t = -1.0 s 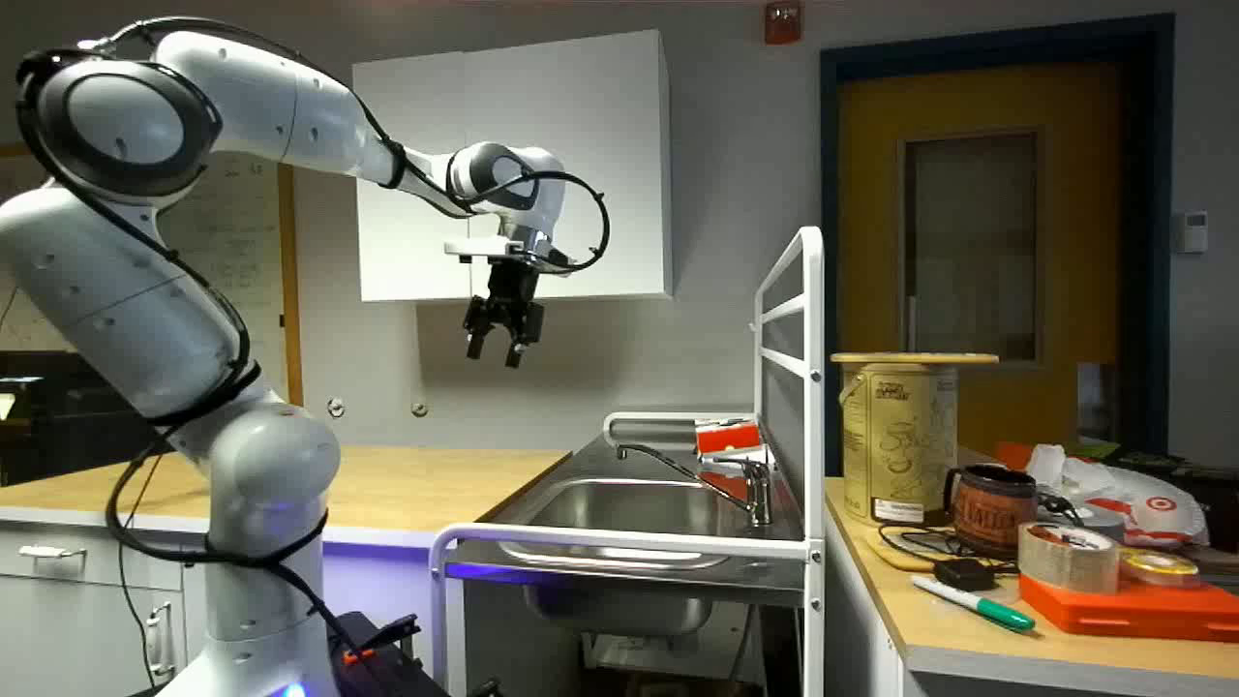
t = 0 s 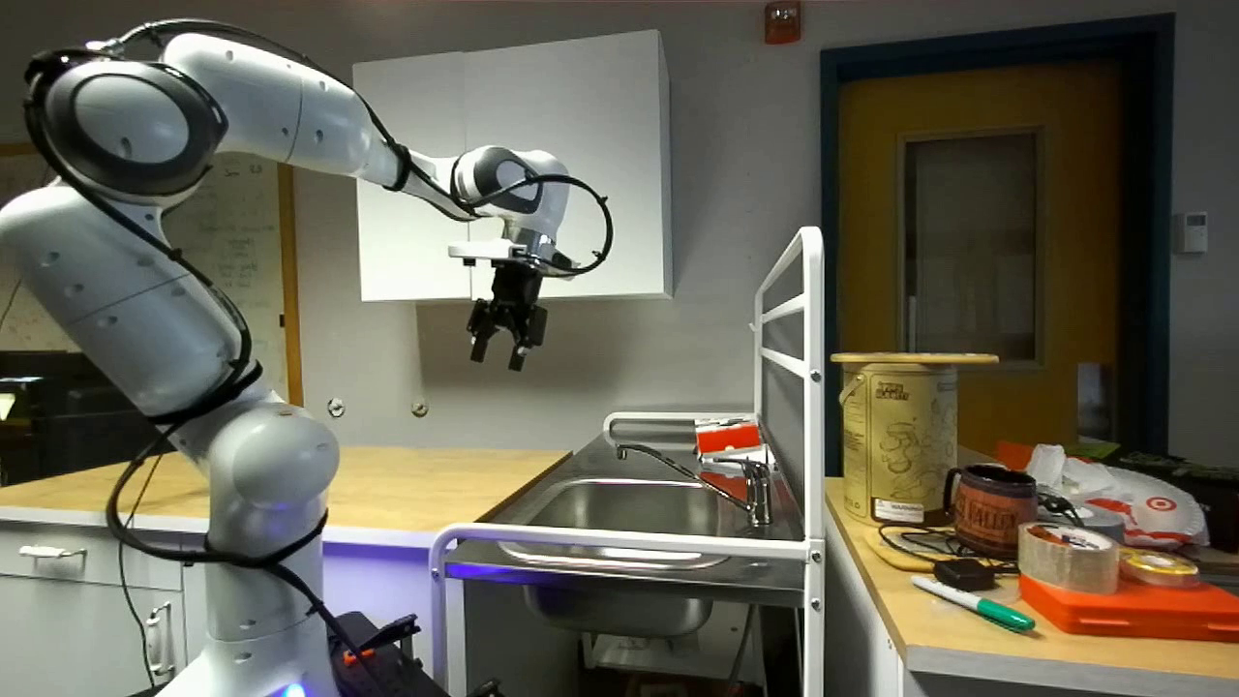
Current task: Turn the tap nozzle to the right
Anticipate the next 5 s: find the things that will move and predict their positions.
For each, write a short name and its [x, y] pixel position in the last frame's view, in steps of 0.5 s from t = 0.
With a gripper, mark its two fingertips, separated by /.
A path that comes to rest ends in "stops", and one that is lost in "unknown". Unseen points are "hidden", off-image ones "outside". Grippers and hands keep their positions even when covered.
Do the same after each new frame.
gripper: [515, 370]/[479, 361] [561, 392]/[534, 383] [595, 411]/[583, 399] [621, 427]/[620, 417] [630, 439]/[633, 430] [634, 454]/[639, 447] [632, 470]/[636, 464] [631, 475]/[632, 473] stops

